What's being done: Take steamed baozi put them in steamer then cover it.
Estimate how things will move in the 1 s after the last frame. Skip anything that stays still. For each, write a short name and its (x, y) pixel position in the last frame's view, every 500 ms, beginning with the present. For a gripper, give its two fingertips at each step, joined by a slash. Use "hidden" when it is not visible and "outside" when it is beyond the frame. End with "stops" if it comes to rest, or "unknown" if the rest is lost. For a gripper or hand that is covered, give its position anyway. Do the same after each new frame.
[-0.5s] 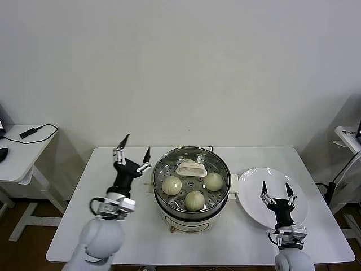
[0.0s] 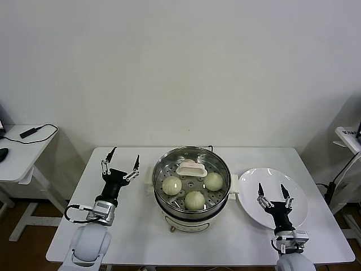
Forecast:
robot's left gripper: (115, 147)/(139, 155) (113, 154)/(137, 160) (111, 167)/(134, 173)
robot's right gripper: (284, 185)/(262, 183) (284, 187)/(262, 186) (284, 193)/(262, 192)

